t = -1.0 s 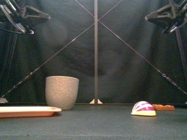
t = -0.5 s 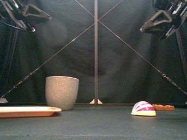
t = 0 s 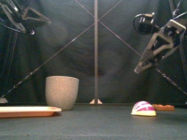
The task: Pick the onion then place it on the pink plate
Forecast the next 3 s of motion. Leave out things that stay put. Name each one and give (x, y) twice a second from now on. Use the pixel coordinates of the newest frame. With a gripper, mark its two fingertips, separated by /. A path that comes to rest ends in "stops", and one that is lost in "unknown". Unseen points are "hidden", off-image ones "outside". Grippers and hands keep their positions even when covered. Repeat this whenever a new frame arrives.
purple and white toy onion half: (143, 109) (143, 109) (124, 109) (108, 108) stops
left gripper: (51, 22)/(49, 23) (50, 27)/(49, 28) (49, 30)/(48, 31) (48, 33)/(47, 34) (48, 36)/(47, 37) (47, 39)/(46, 40) (46, 42)/(44, 43)
right gripper: (137, 72)/(135, 71) (143, 101)/(134, 100) (143, 107)/(137, 106) (138, 109)/(134, 107) (117, 99)/(114, 97) (109, 108)/(106, 105) (110, 113)/(107, 110)

